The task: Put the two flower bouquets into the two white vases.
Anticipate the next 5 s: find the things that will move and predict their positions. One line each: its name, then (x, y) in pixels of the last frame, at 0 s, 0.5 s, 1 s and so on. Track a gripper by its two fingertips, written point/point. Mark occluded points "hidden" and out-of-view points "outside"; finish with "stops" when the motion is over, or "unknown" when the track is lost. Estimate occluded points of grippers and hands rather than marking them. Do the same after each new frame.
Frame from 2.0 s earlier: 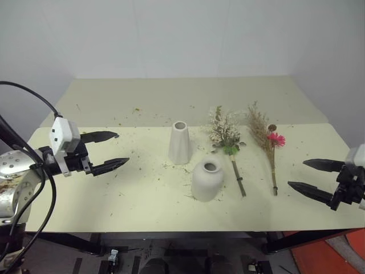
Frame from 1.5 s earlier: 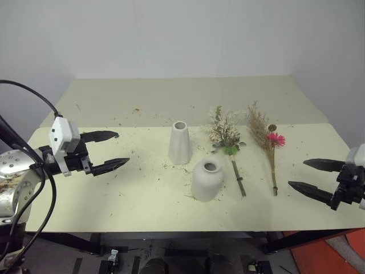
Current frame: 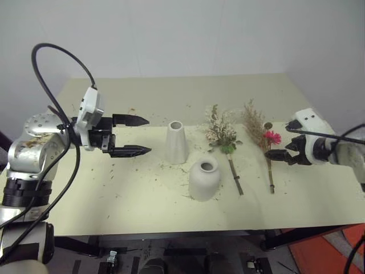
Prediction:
dried bouquet with pink flower: (266, 141) (266, 141) (261, 142) (251, 98) (221, 29) (175, 31) (161, 46) (160, 45) (159, 44) (156, 54) (151, 66)
left gripper: (149, 122)/(152, 149) (150, 121)/(153, 148) (141, 123)/(145, 150) (135, 123)/(141, 150) (133, 123)/(140, 149) (127, 122)/(137, 147) (126, 122)/(137, 147) (125, 123)/(136, 148) stops
right gripper: (285, 147)/(264, 154) (274, 151)/(256, 160) (268, 155)/(262, 159) (253, 116)/(250, 118) (210, 49)/(206, 50) (167, 58)/(163, 59) (158, 76)/(155, 78) (157, 74)/(154, 75) (156, 73)/(153, 74) (157, 85)/(154, 86) (157, 100)/(153, 102)

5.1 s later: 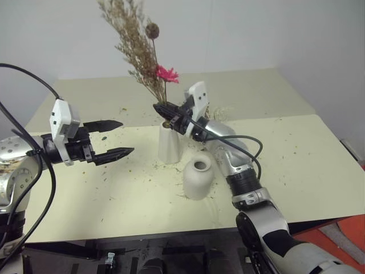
dried bouquet with pink flower: (150, 68) (157, 80) (161, 86) stops
white bouquet with green leaves: (220, 143) (220, 143) (220, 143) (220, 143) (220, 143) (221, 141) (233, 119) (261, 63) (237, 50) (212, 58) (206, 69)
left gripper: (123, 124)/(135, 149) (125, 124)/(136, 149) (132, 125)/(141, 151) (138, 128)/(144, 155) (140, 129)/(143, 156) (140, 132)/(142, 160) (138, 135)/(138, 163) (141, 137)/(139, 166) (145, 138)/(142, 167) stops
right gripper: (157, 103)/(153, 105) (177, 104)/(160, 115) (201, 114)/(186, 130) (231, 134)/(216, 149) (232, 148)/(216, 162) (224, 146)/(215, 156) (233, 135)/(230, 137) (245, 80)/(242, 81) (218, 74)/(215, 75) (194, 95)/(190, 96) (190, 109)/(186, 111)

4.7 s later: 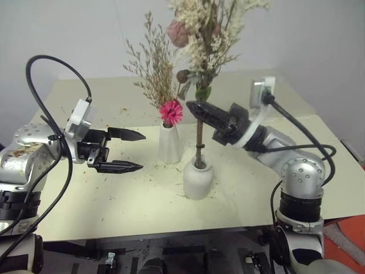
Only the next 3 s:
white bouquet with green leaves: (208, 63) (205, 74) (202, 85) (203, 90) (203, 93) stops
right gripper: (190, 102)/(186, 103) (190, 115)/(186, 116) (190, 127)/(186, 128) (199, 126)/(188, 135) (207, 131)/(197, 143) (227, 140)/(219, 151) (241, 144)/(233, 156)

